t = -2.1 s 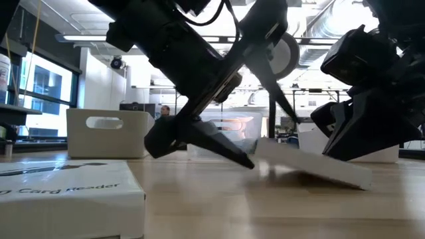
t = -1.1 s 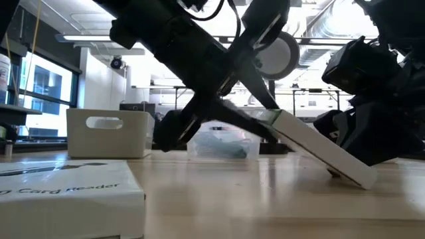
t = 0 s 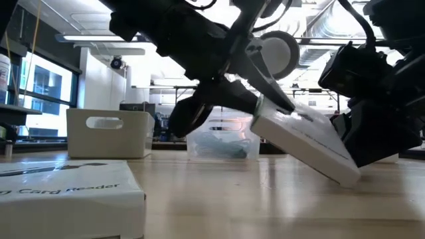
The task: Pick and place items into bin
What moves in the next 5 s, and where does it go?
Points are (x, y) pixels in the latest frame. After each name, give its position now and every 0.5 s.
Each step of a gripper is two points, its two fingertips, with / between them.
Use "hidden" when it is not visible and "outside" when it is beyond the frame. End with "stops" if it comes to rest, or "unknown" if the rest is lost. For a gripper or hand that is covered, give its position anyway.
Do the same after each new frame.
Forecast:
white card reader box: (305, 139) (254, 100) (219, 61) (182, 66) (145, 71) (114, 76) (108, 87) (110, 96) (116, 112) (114, 129) hidden
robot's left gripper: (287, 97)/(291, 93) (254, 65)/(256, 62) (218, 36)/(220, 34) (165, 29)/(166, 28) (129, 31)/(130, 31) (112, 59)/(113, 59) (105, 70)/(106, 69) (110, 77)/(111, 75) (115, 94)/(117, 93) (110, 101)/(120, 95) (127, 82)/(136, 69)
robot's right gripper: (329, 179)/(328, 179) (323, 155)/(322, 155) (305, 97)/(304, 97) (289, 82)/(289, 82) (283, 80)/(283, 80) (280, 75)/(280, 76) (275, 76)/(275, 76) stops

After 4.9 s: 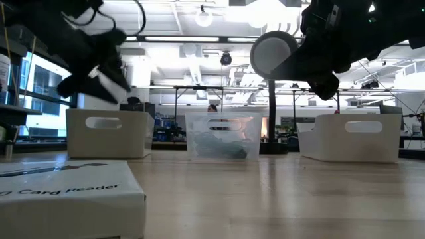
white card reader box: (58, 193) (58, 193) (58, 193) (58, 193) (58, 193) (58, 193) (105, 192) (143, 191) (150, 191) (150, 191) (152, 184)
robot's left gripper: (117, 93)/(128, 83) (143, 18)/outside outside outside outside outside (50, 159)/(36, 153) (79, 145)/(65, 133) (81, 146)/(68, 135) (104, 160)/(98, 151) (134, 165)/(134, 162)
robot's right gripper: (273, 76)/(273, 76) (278, 74)/(278, 75) (284, 40)/(283, 40) (225, 34)/(225, 34) (226, 52)/(226, 52) (228, 64)/(228, 64) (260, 92)/(260, 92) (302, 130)/(301, 130) (276, 191)/(275, 191) (233, 194)/(233, 194) (218, 192)/(218, 192)

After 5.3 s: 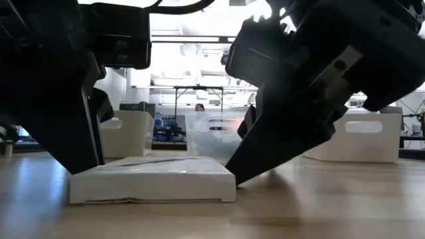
white card reader box: (155, 179) (162, 171) (160, 171) (154, 171) stops
robot's left gripper: (136, 166)/(136, 164) (128, 152)/(129, 151) (113, 145)/(113, 142) (100, 125)/(100, 121) (98, 148)/(106, 140) (95, 146)/(103, 138) (96, 142)/(100, 133) (83, 141)/(95, 113) (111, 133)/(140, 79) (113, 135)/(143, 84) (106, 140)/(137, 87)
robot's right gripper: (215, 190)/(215, 190) (221, 181)/(219, 179) (229, 189)/(225, 184) (227, 191)/(223, 185) (228, 192)/(224, 185) (230, 193)/(224, 186) (229, 193)/(224, 186) (230, 193)/(224, 186) (233, 194)/(225, 187) (234, 163)/(224, 162) (211, 132)/(205, 134)

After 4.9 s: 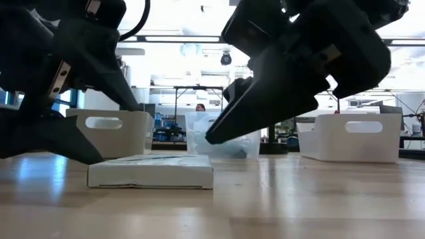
white card reader box: (153, 171) (151, 171) (150, 169) (150, 165) (149, 154) (151, 142) (157, 136) (171, 96) (149, 55) (111, 55) (94, 77)
robot's left gripper: (105, 142)/(136, 90) (105, 141)/(136, 88) (108, 147)/(141, 96) (130, 152)/(166, 102) (146, 140)/(174, 100) (156, 126)/(168, 109) (166, 109)/(168, 105) (180, 70)/(181, 66) (159, 30)/(160, 27) (109, 32)/(110, 31) (89, 71)/(89, 70)
robot's right gripper: (216, 135)/(208, 139) (206, 155)/(201, 153) (209, 164)/(205, 162) (213, 170)/(208, 167) (207, 164)/(203, 162) (209, 169)/(206, 167) (213, 173)/(209, 170) (233, 170)/(227, 168) (243, 133)/(237, 138) (237, 109)/(233, 118) (215, 77)/(214, 92)

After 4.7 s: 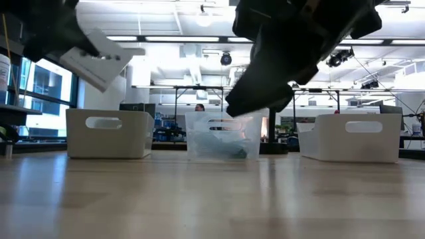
white card reader box: (96, 61) (93, 88) (97, 88) (112, 105) (118, 116) (117, 130) hidden hidden hidden hidden hidden
robot's left gripper: (97, 44)/(97, 43) (89, 75)/(90, 74) (95, 76)/(96, 75) (109, 93)/(110, 92) (122, 105)/(124, 102) (118, 110)/(130, 98) (144, 53)/(147, 39) outside outside outside outside
robot's right gripper: (231, 102)/(229, 113) (214, 65)/(213, 82) outside outside outside outside outside outside (330, 19)/(328, 28) (346, 22)/(341, 34) (354, 25)/(344, 40)

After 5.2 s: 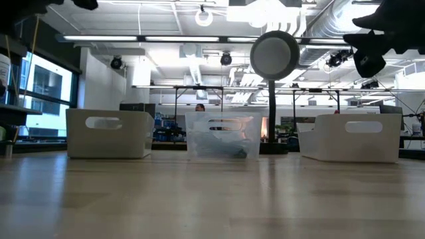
robot's left gripper: outside outside outside outside (96, 27)/(76, 20) (102, 35)/(86, 28) (101, 34)/(84, 26) (105, 38)/(92, 30) (107, 43)/(94, 33) stops
robot's right gripper: (352, 23)/(343, 36) (345, 33)/(338, 45) (342, 27)/(334, 39) (338, 34)/(331, 45) (339, 50)/(332, 61) (339, 58)/(332, 70) (341, 59)/(333, 69) (341, 60)/(333, 69) (341, 60)/(333, 69) stops

